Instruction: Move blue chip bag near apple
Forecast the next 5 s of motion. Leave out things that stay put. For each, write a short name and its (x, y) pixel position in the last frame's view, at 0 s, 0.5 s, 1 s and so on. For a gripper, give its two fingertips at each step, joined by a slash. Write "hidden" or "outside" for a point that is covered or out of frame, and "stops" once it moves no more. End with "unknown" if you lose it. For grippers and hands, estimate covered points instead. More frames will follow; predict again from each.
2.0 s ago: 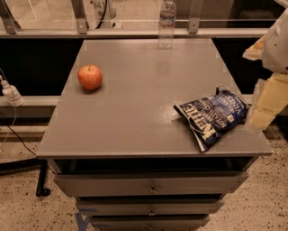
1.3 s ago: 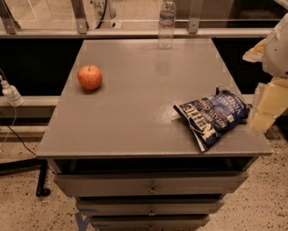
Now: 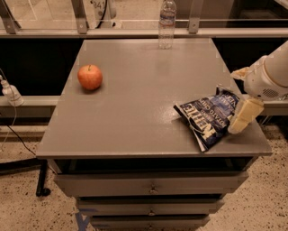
blue chip bag: (213, 116) (207, 108) (199, 105) (195, 107) (193, 108) (193, 108) (191, 105) (194, 103) (193, 103) (191, 104) (189, 103)
robot gripper: (231, 131)/(231, 75) (226, 115)/(227, 81) (221, 93)/(221, 85) (219, 92)/(218, 89) (217, 95)/(217, 91) (215, 97)/(215, 89) (211, 108)/(212, 88) (215, 117)/(215, 75) (211, 118)/(212, 75) (203, 114)/(206, 81) (198, 110)/(202, 85)

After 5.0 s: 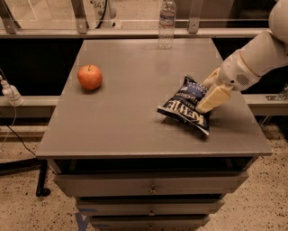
blue chip bag: (189, 103) (187, 95) (184, 78) (182, 78) (170, 72) (154, 65) (140, 60) (130, 57) (126, 56) (124, 56) (123, 55)
robot gripper: (198, 110)/(202, 85) (196, 97)/(200, 79) (192, 78)/(197, 65) (190, 78)/(195, 65) (179, 73)/(184, 60) (163, 65)/(168, 53) (149, 59)/(154, 47) (139, 57)/(144, 45) (135, 56)/(140, 45) (133, 56)/(137, 44) (131, 59)/(137, 41)

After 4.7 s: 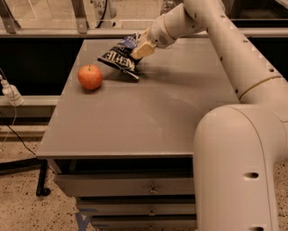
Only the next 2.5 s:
robot gripper: (132, 56)/(137, 44) (131, 60)/(136, 40) (134, 66)/(140, 35) (141, 72)/(148, 33) (158, 74)/(164, 35) (171, 75)/(177, 35)

